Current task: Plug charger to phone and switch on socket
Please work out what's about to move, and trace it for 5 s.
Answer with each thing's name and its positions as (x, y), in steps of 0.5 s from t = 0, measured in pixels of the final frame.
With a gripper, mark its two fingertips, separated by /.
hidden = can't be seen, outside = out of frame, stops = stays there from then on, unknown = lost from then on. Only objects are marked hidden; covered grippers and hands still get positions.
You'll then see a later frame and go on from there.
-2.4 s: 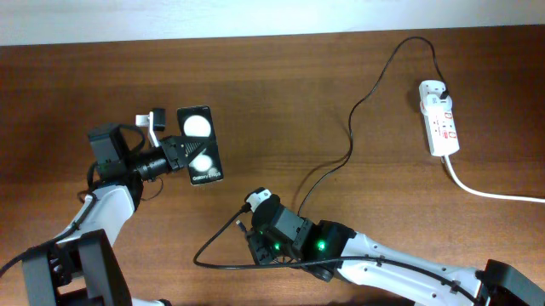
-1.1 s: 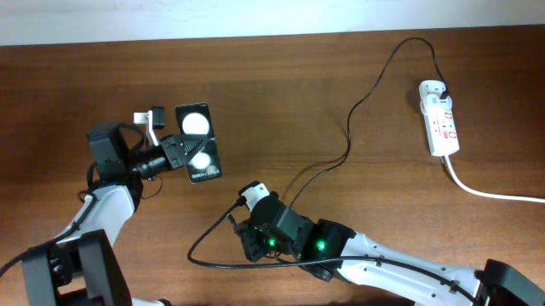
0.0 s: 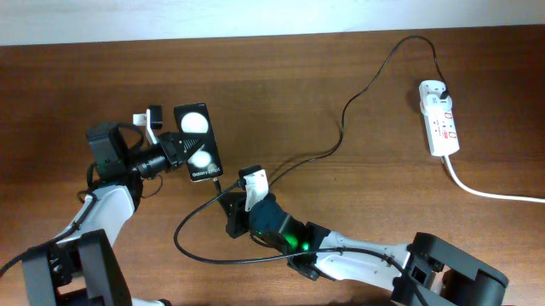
black smartphone: (198, 142) (202, 140) (206, 138) (206, 136) (205, 134) (203, 132) (205, 136) (209, 143) (215, 147) (226, 152) (225, 158)
robot's left gripper: (206, 138)/(206, 138) (216, 136)/(216, 136) (215, 134)/(215, 134) (214, 133)/(214, 133) (213, 130)/(213, 130) (212, 128)/(212, 128) (216, 134)/(216, 133) (208, 142)/(208, 141) (219, 146)/(220, 146) (230, 150)/(231, 150) (230, 159)/(231, 159)
robot's right gripper: (220, 195)/(220, 195) (219, 195)/(219, 195) (221, 192)/(221, 192) (221, 187)/(221, 187) (221, 183)/(221, 183) (220, 181)/(220, 181) (205, 176)/(236, 165) (253, 194)/(288, 185) (297, 205)/(334, 203) stops

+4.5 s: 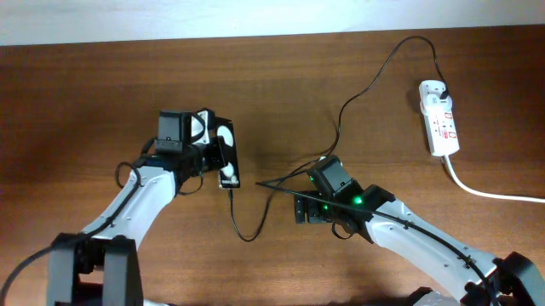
black smartphone: (226, 152) (225, 158) (225, 163) (226, 165) (229, 165) (230, 166) stops
robot's left gripper: (230, 150)/(231, 150) (230, 159)/(231, 159) (227, 163)/(228, 163) (224, 165)/(233, 162) (222, 165)/(235, 161) (221, 165)/(237, 160) (220, 165)/(236, 160) (220, 164)/(237, 159) (219, 164)/(236, 159) (217, 163)/(237, 157) (191, 163)/(222, 150)

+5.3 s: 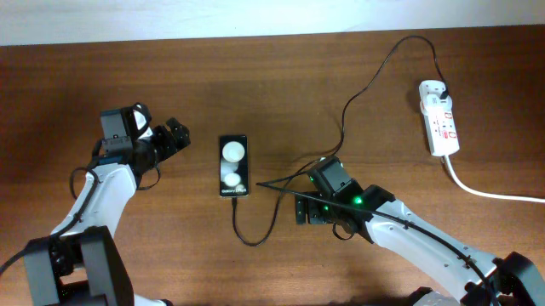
robot's right gripper: (299, 207)/(336, 205) (299, 207)/(336, 205) (299, 207)/(336, 205) (294, 200)/(331, 198) (308, 204)/(320, 203) (358, 141)/(402, 156) (385, 133)/(425, 154) (404, 125)/(440, 152) (456, 112)/(486, 144) (440, 123)/(468, 150) (449, 113)/(476, 140)

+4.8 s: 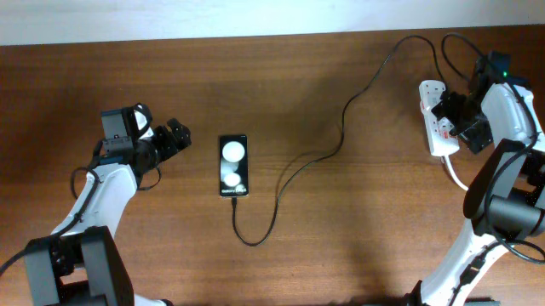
robot's left gripper: (159, 150)/(188, 131) (159, 150)/(188, 131) (159, 150)/(188, 131) (159, 150)/(188, 131) (159, 150)/(188, 131) (159, 150)/(188, 131) (159, 150)/(188, 131) (159, 150)/(188, 131) (148, 136)/(179, 118) (150, 164)/(182, 144) (172, 151)/(209, 143)
robot's right gripper: (442, 119)/(469, 146) (455, 107)/(482, 134) (451, 114)/(476, 141) (448, 115)/(472, 143) (437, 120)/(465, 145) (426, 128)/(459, 145) stops

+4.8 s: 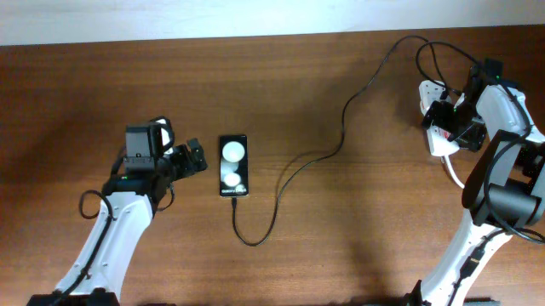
robot's left gripper: (165, 163)/(201, 150) (176, 166)/(211, 160) (177, 192)/(212, 186) (173, 216)/(210, 213) (156, 194)/(200, 196) stops

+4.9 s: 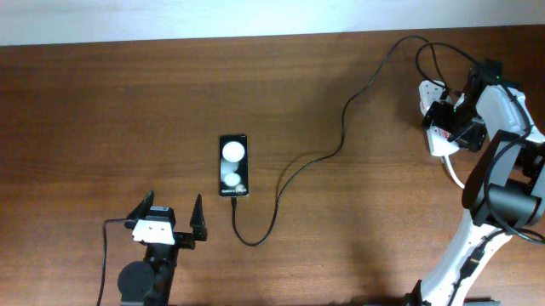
robot's right gripper: (426, 129)/(460, 146) (459, 87)/(499, 107) (488, 64)/(535, 88) (493, 62)/(542, 87) (448, 132)/(489, 154) (427, 145)/(469, 163) (418, 141)/(462, 157) (405, 176)/(446, 190) (396, 196)/(434, 210) (389, 184)/(425, 197) (384, 184)/(419, 194)

